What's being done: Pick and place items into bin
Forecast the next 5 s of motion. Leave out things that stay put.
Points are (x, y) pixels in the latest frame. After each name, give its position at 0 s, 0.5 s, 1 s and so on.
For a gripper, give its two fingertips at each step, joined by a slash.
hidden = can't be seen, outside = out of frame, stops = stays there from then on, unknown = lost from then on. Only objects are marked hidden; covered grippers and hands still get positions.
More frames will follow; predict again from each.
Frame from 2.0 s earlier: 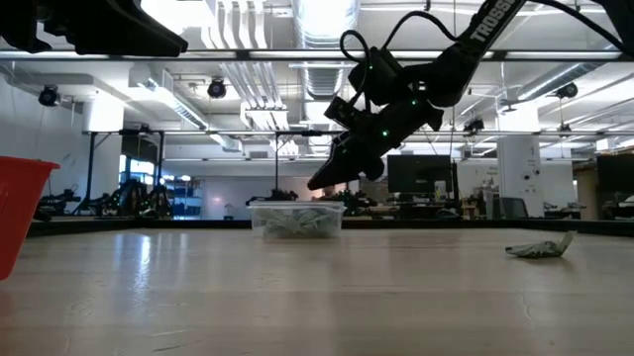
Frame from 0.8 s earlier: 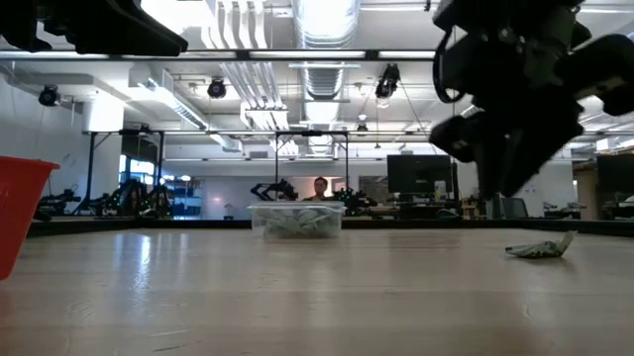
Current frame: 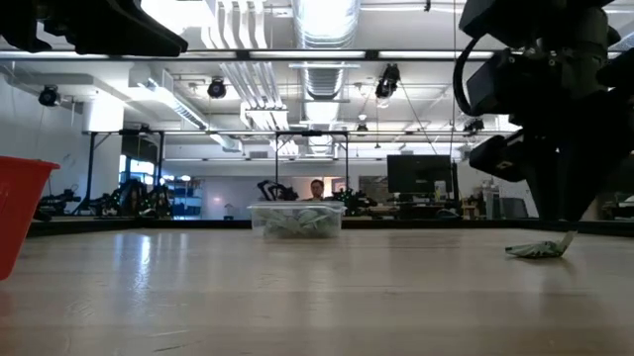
crumpled dollar bill: (541, 248) (541, 248) (541, 248) (531, 245) (515, 239) (439, 185) (359, 133) (315, 120) (287, 160) (284, 176) (285, 199)
robot's right gripper: (568, 219)/(553, 222) (554, 229)/(534, 230) (572, 242)/(540, 242) (567, 250)/(538, 250) (544, 246)/(543, 246) (465, 203)/(465, 203) (362, 142)/(362, 142) (323, 118)/(323, 118) (292, 174)/(292, 174) (291, 184)/(291, 184) (296, 188)/(296, 187)

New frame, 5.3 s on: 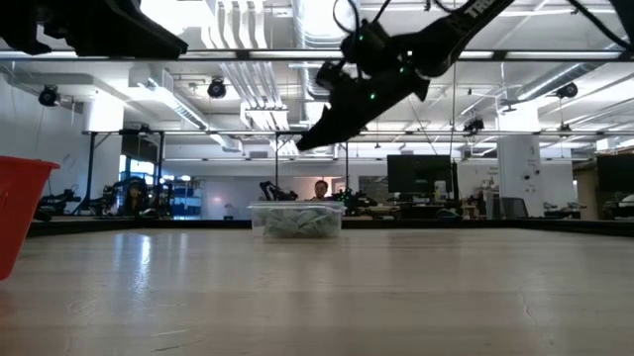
robot's left gripper: (184, 49)/(179, 52) outside (250, 16)/(250, 15) (186, 47)/(185, 45) (164, 55)/(162, 53) (163, 61)/(161, 60) (164, 66)/(162, 64) (164, 75)/(163, 74) stops
robot's right gripper: (296, 148)/(297, 149) (352, 86)/(349, 90) (422, 41)/(418, 46) (447, 81)/(442, 87) (465, 85)/(458, 91) (470, 77)/(463, 82) (509, 53)/(495, 60) (501, 70)/(492, 74) (500, 72)/(493, 75) (508, 75)/(498, 78) (501, 87)/(493, 88)

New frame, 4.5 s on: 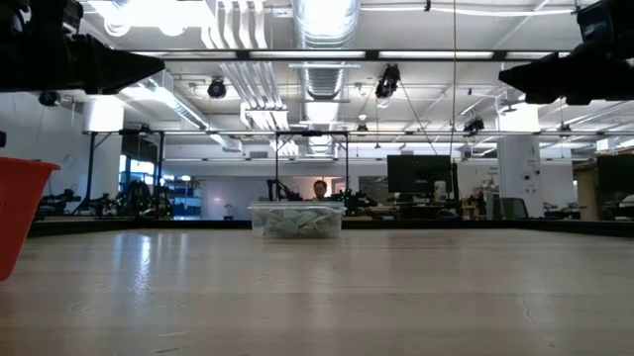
robot's left gripper: (164, 76)/(162, 75) (164, 76)/(161, 75) (164, 77)/(162, 76) (161, 97)/(155, 98) (159, 102)/(151, 104) (160, 109)/(152, 110) stops
robot's right gripper: (508, 75)/(498, 78) (501, 87)/(493, 88) (501, 90)/(493, 91) (500, 98)/(491, 99) stops

